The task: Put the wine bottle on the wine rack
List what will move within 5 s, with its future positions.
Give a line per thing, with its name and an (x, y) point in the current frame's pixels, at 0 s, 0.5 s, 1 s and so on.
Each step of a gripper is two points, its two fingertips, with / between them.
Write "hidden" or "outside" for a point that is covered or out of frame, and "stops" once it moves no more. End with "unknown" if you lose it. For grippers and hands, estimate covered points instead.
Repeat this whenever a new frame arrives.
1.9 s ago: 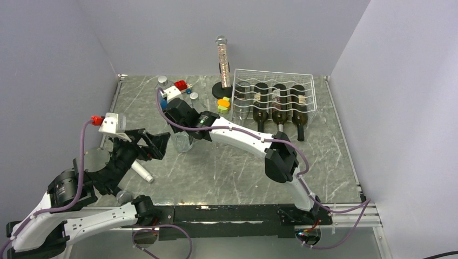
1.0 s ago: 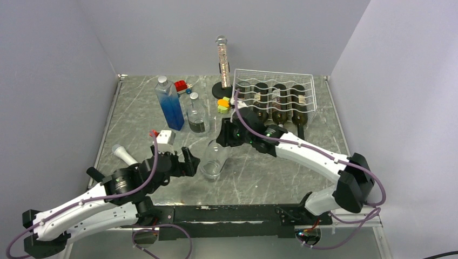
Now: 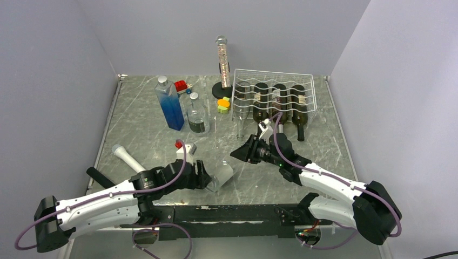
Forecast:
clear glass bottle: (224, 173) (228, 173) (228, 175) (223, 176) (213, 174) (211, 176) (201, 172) (193, 169) (189, 166) (189, 164) (193, 161)
robot's left gripper: (198, 177)/(211, 179) (201, 180)/(217, 182) (201, 187)/(216, 188) (199, 184)/(211, 184) (192, 162)/(207, 159) (189, 157)/(204, 154) (182, 154)/(198, 151) (171, 147)/(187, 143) (169, 147)/(185, 143) (168, 149)/(184, 145) (161, 147)/(176, 142)
robot's right gripper: (231, 154)/(235, 154) (234, 156)/(238, 155) (238, 164)/(241, 163) (234, 165)/(237, 164) (233, 203)/(236, 201) (226, 201)/(231, 197) (219, 198)/(224, 193) (214, 200)/(225, 188) (209, 192)/(217, 183) (206, 189)/(211, 184) (213, 186)/(218, 181)

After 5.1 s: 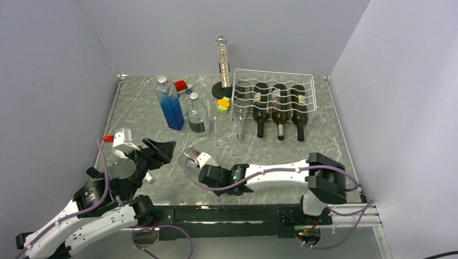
clear glass bottle: (194, 160) (205, 142) (243, 120) (280, 103) (300, 93) (303, 90) stops
robot's left gripper: (159, 146)/(174, 141) (154, 147)/(168, 142) (151, 142)/(166, 139) (159, 142)/(176, 139) (157, 142)/(174, 139) (160, 142)/(179, 139) (159, 143)/(178, 140) (155, 141)/(173, 138) (150, 138)/(169, 136) (147, 140)/(166, 138) (144, 142)/(161, 139)
robot's right gripper: (215, 186)/(220, 180) (222, 171)/(228, 165) (264, 134)/(272, 133) (287, 121)/(294, 121) (300, 116)/(307, 116) (300, 108)/(306, 109) (297, 105)/(311, 107) (302, 83)/(322, 86) (242, 94)/(257, 85) (199, 108)/(215, 96) (188, 100)/(200, 94)

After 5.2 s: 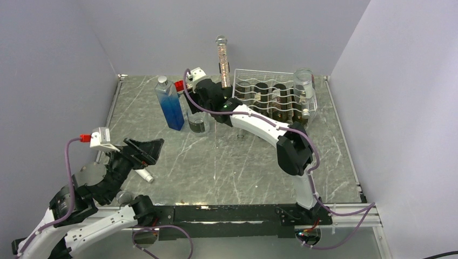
clear bottle with dark label: (198, 117) (200, 118) (203, 126) (208, 138) (212, 150) (209, 152) (205, 152) (201, 152) (203, 150) (208, 147) (249, 118)
robot's left gripper: (145, 142)/(162, 139) (149, 143)/(166, 140) (172, 151)/(192, 152) (187, 159)/(206, 160) (188, 160)/(206, 161) (182, 159)/(201, 159) (170, 154)/(190, 153) (168, 155)/(188, 153) stops
robot's right gripper: (190, 104)/(201, 98) (193, 106)/(199, 103) (214, 122)/(221, 119) (224, 144)/(230, 141) (228, 172)/(233, 169) (225, 182)/(230, 178) (218, 181)/(227, 174) (215, 175)/(220, 170) (213, 172)/(218, 168) (223, 169)/(229, 165) (250, 138)/(257, 136)

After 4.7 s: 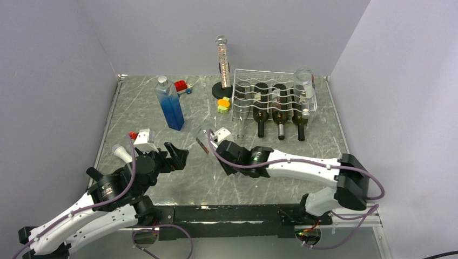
clear bottle with dark label: (210, 143) (269, 104) (290, 94) (284, 88) stops
robot's left gripper: (167, 152)/(187, 151) (167, 151)/(187, 150) (167, 148)/(188, 147) (166, 147)/(187, 147) (168, 147)/(189, 147) (170, 146)/(191, 146) (169, 146)/(191, 146) (179, 117)/(203, 118) (143, 90)/(168, 88) (146, 92)/(168, 92) (156, 104)/(176, 105)
robot's right gripper: (225, 164)/(231, 160) (269, 128)/(277, 128) (283, 119)/(289, 120) (279, 108)/(284, 110) (278, 104)/(283, 106) (276, 99)/(289, 104) (283, 84)/(299, 90) (268, 89)/(285, 90) (265, 109)/(283, 108) (264, 122)/(281, 119) (262, 129)/(277, 126)

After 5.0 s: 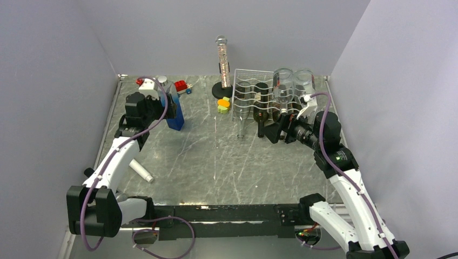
blue square bottle: (170, 104) (170, 104) (172, 104) (172, 102) (172, 105) (172, 104) (174, 105) (195, 126) (203, 130) (204, 144) (207, 146)
robot's left gripper: (156, 104)/(176, 105) (159, 105)/(176, 106) (172, 102)/(174, 102) (161, 96)/(178, 100) (153, 97)/(174, 98) (162, 93)/(182, 91) (165, 93)/(179, 92) (191, 109)/(201, 115) (199, 108)/(204, 117) (204, 119)/(206, 130) (204, 119)/(206, 130)
robot's right gripper: (262, 128)/(278, 125) (260, 129)/(276, 127) (260, 130)/(276, 127) (259, 130)/(275, 127) (248, 132)/(263, 127) (248, 132)/(263, 127) (248, 132)/(263, 128) (242, 140)/(255, 130) (223, 151)/(230, 131) (203, 148)/(209, 126) (194, 147)/(196, 135)

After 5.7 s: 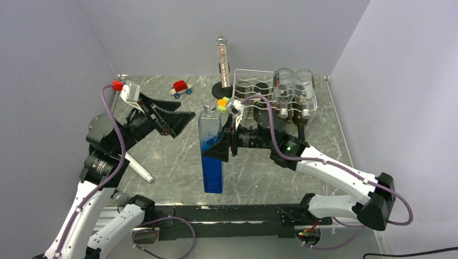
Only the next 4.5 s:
blue square bottle: (211, 149) (218, 143) (224, 135) (221, 131) (217, 130) (217, 134) (215, 136) (205, 137) (201, 142) (203, 154)
robot's left gripper: (180, 103)/(194, 112) (181, 113)/(196, 116) (201, 133)/(203, 148) (216, 145)/(215, 162) (217, 139)/(217, 154) (220, 141)/(220, 153) (215, 143)/(218, 155) (202, 137)/(209, 148) (195, 142)/(202, 155) (198, 152)/(202, 167)
robot's right gripper: (202, 152)/(207, 141) (213, 147)/(219, 135) (214, 137)/(221, 126) (209, 129)/(213, 117) (206, 129)/(208, 118) (207, 134)/(209, 123) (211, 136)/(214, 125) (220, 128)/(227, 120) (235, 134)/(249, 121) (227, 155)/(234, 129)

